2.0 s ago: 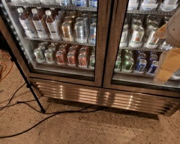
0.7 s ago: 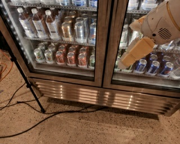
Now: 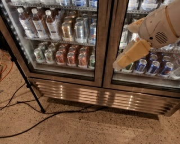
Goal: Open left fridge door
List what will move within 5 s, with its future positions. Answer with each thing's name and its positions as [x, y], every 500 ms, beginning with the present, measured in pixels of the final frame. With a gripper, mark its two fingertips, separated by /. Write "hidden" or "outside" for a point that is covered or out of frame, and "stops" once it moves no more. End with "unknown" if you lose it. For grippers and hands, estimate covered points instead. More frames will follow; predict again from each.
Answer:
robot gripper: [116, 68]/[127, 27] [100, 61]/[116, 23] [93, 56]/[112, 20] [89, 51]/[111, 19] [87, 42]/[111, 17] [85, 36]/[112, 12] [84, 35]/[111, 11] [78, 33]/[105, 10] [75, 31]/[103, 9] [77, 31]/[104, 9] [85, 34]/[114, 13]

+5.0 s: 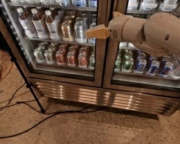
robot gripper: [85, 34]/[114, 13] [87, 36]/[117, 15] [85, 37]/[114, 15] [77, 35]/[106, 14] [72, 33]/[102, 11] [75, 33]/[104, 11] [77, 33]/[106, 12] [77, 33]/[106, 11] [76, 33]/[106, 11] [79, 35]/[109, 14] [81, 34]/[111, 14]

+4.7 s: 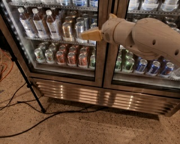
robot gripper: [80, 36]/[111, 15] [82, 33]/[111, 13] [84, 31]/[111, 12] [85, 30]/[112, 11] [84, 29]/[112, 9] [82, 27]/[112, 8] [80, 25]/[111, 7] [78, 24]/[111, 6] [79, 24]/[111, 6] [79, 23]/[111, 6] [80, 21]/[111, 7]

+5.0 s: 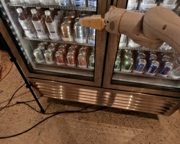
robot gripper: [80, 21]/[111, 7] [78, 22]/[109, 8] [78, 22]/[108, 8] [77, 21]/[108, 8] [77, 21]/[108, 7] [77, 20]/[108, 7] [78, 20]/[108, 6] [79, 19]/[108, 6] [81, 18]/[108, 6] [83, 18]/[108, 6] [85, 17]/[108, 6]

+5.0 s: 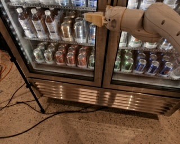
robot gripper: [85, 17]/[108, 6] [88, 15]/[108, 6] [91, 14]/[108, 6] [94, 13]/[108, 6] [95, 12]/[108, 6] [97, 12]/[108, 6] [97, 12]/[108, 6] [97, 11]/[108, 6] [97, 11]/[108, 6] stops

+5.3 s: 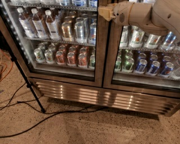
steel-framed glass fridge door: [58, 38] [58, 38] [58, 38] [58, 38] [58, 38] [58, 38] [58, 38] [58, 39] [58, 40] [57, 40] [56, 42]
robot gripper: [99, 10]/[109, 5] [98, 10]/[108, 5] [98, 10]/[108, 5] [98, 9]/[108, 5] [98, 9]/[109, 4] [98, 9]/[108, 4] [97, 8]/[108, 4] [95, 8]/[108, 4] [94, 8]/[107, 3] [92, 8]/[106, 4] [88, 8]/[103, 3]

